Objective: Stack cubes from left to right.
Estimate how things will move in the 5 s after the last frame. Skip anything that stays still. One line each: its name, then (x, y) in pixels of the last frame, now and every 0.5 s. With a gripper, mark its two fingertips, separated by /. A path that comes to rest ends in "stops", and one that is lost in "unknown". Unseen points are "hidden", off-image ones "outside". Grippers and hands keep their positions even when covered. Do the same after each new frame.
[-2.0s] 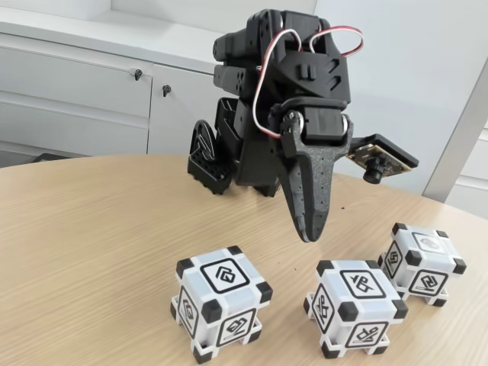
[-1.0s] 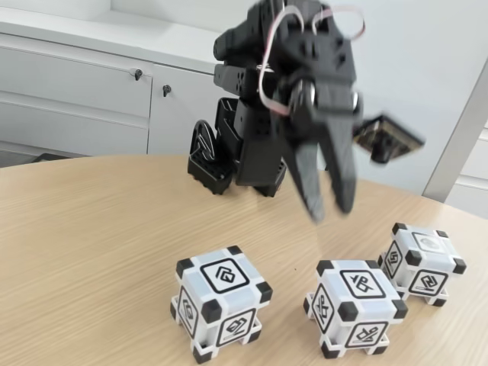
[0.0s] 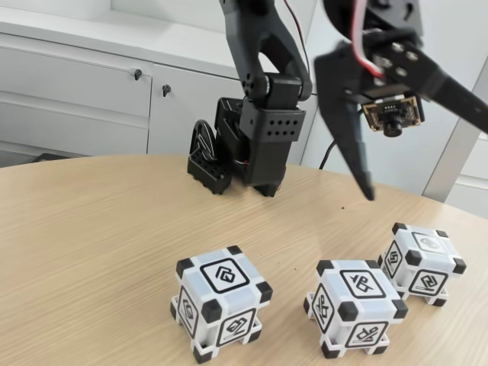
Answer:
white cube with black corners: (422, 264) (422, 264) (422, 264) (422, 264) (422, 264) (422, 264) (422, 264) (421, 264) (419, 264) (422, 260) (442, 234)
black robot gripper: (371, 199)/(486, 136) (380, 215)/(486, 187) (383, 224)/(486, 203) (386, 232)/(486, 219) (388, 241)/(486, 235) (387, 248)/(486, 250) (381, 255)/(481, 265) (380, 264)/(466, 275) (388, 260)/(457, 276) (389, 252)/(460, 270) (403, 221)/(484, 230)

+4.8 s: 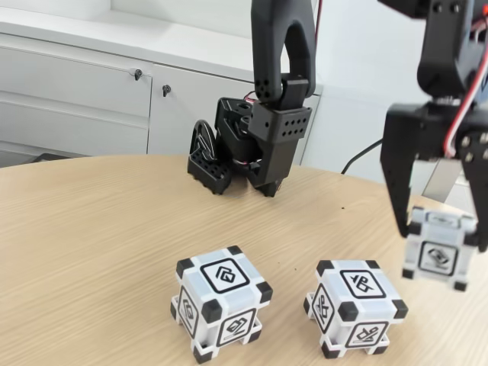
white cube with black corners: (440, 247) (444, 213) (389, 214) (335, 215) (281, 216) (272, 220) (264, 223) (256, 227) (253, 240) (252, 245) (251, 247)
black robot gripper: (405, 236)/(482, 252) (401, 198)/(486, 197) (355, 194)/(416, 198) (310, 191)/(345, 198) (264, 187)/(273, 198) (257, 190)/(263, 203) (251, 194)/(254, 208) (245, 197)/(244, 213) (242, 211)/(242, 230) (239, 211)/(245, 227) (253, 205)/(274, 210)

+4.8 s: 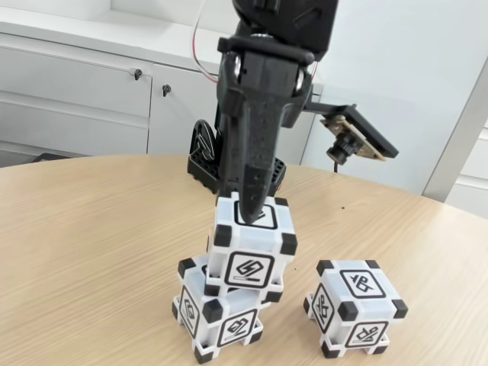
black robot gripper: (238, 210)/(249, 223) (275, 198)/(312, 191) (312, 186)/(375, 159) (339, 196)/(414, 184) (344, 225)/(422, 247) (340, 250)/(424, 288) (353, 258)/(445, 289) (358, 254)/(457, 276) (350, 251)/(443, 279) (332, 256)/(411, 301) (324, 272)/(386, 332)

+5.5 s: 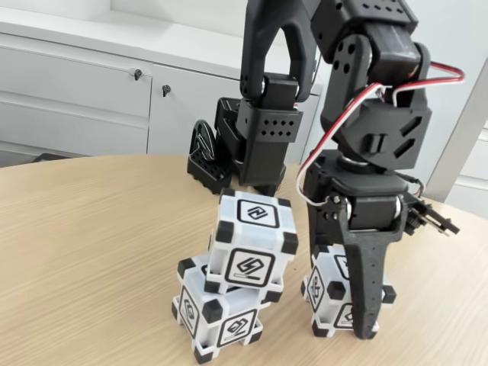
white cube with black corners: (251, 247) (251, 247) (251, 247) (251, 247) (251, 247) (252, 247) (253, 247) (259, 248) (269, 249) stops
white cube with black corners: (347, 290) (349, 287) (370, 282) (394, 203) (415, 115) (422, 72) (416, 77) (383, 96) (332, 125) (300, 142) (291, 161)
black robot gripper: (324, 274)/(364, 338) (327, 264)/(361, 324) (340, 253)/(384, 306) (351, 190)/(412, 208) (362, 119)/(433, 104) (368, 78)/(439, 59) (369, 76)/(435, 73) (347, 93)/(391, 99) (310, 122)/(321, 132) (286, 141)/(282, 154) (278, 155)/(273, 172)

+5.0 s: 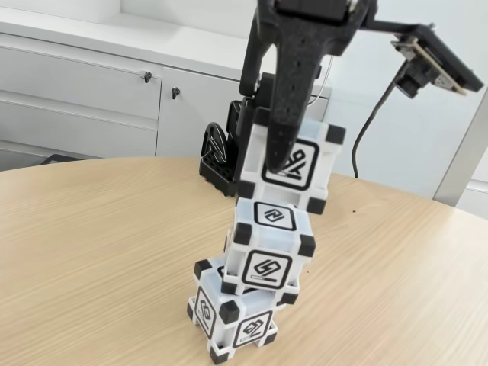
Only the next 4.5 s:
white cube with black corners: (291, 161) (286, 175) (281, 185) stops
black robot gripper: (278, 155)/(273, 172) (273, 167)/(269, 187) (270, 173)/(268, 195) (272, 164)/(275, 180) (278, 148)/(285, 151) (315, 122)/(348, 112) (372, 70)/(390, 60) (401, 19)/(409, 21) (366, 175)/(372, 178) (345, 217)/(350, 217)

